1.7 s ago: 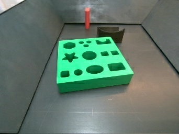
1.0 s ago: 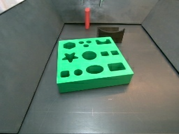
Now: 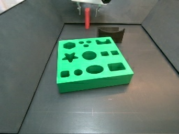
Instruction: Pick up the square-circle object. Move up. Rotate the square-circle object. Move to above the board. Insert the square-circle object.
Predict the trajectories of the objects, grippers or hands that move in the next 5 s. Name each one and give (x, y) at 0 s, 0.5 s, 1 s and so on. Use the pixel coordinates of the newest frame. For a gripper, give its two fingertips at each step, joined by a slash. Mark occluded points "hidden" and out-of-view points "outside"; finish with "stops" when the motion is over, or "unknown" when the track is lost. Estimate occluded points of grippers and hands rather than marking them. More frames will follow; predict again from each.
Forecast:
red square-circle peg: (87, 18) (87, 18) (87, 17) (87, 16) (85, 10) (82, 4) (79, 1) (78, 3) (78, 11) (79, 22) (79, 29)
gripper: (95, 16)/(82, 15) (91, 16)/(85, 15) (92, 14)/(86, 14) (92, 13)/(86, 12) (91, 5)/(84, 5) outside outside outside (83, 4)/(75, 4) (84, 18)/(76, 18) (84, 28)/(76, 27)

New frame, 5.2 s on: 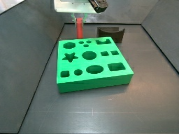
red square-circle peg: (80, 30) (79, 30) (79, 30) (79, 30) (79, 30) (79, 30) (79, 30) (79, 30) (79, 29) (78, 24) (78, 16)
gripper: (84, 28)/(76, 27) (89, 26)/(72, 26) (89, 14)/(71, 15) (88, 16)/(71, 14) (87, 17)/(73, 13) (84, 18)/(76, 12) (81, 18)/(78, 12) (79, 19)/(80, 13) (79, 30)/(80, 23) (79, 29)/(80, 26) (78, 16)/(79, 13)

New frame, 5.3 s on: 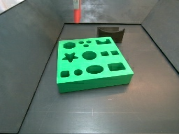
red square-circle peg: (77, 9) (77, 1) (80, 0) (86, 0) hidden hidden hidden (84, 8) (80, 27) (65, 46) (61, 56)
gripper: (78, 8)/(79, 6) outside outside outside outside outside outside (94, 4)/(77, 5) (89, 28)/(74, 30) (75, 45)/(61, 48) (70, 56)/(55, 59)

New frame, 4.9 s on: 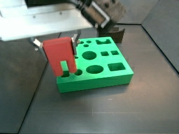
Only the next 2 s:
red square-circle peg: (60, 55) (65, 57) (69, 58) (68, 60) (67, 67)
gripper: (70, 55)/(55, 58) (74, 58)/(60, 61) (78, 58)/(64, 60) (77, 61)/(63, 63) (75, 68)/(63, 69)

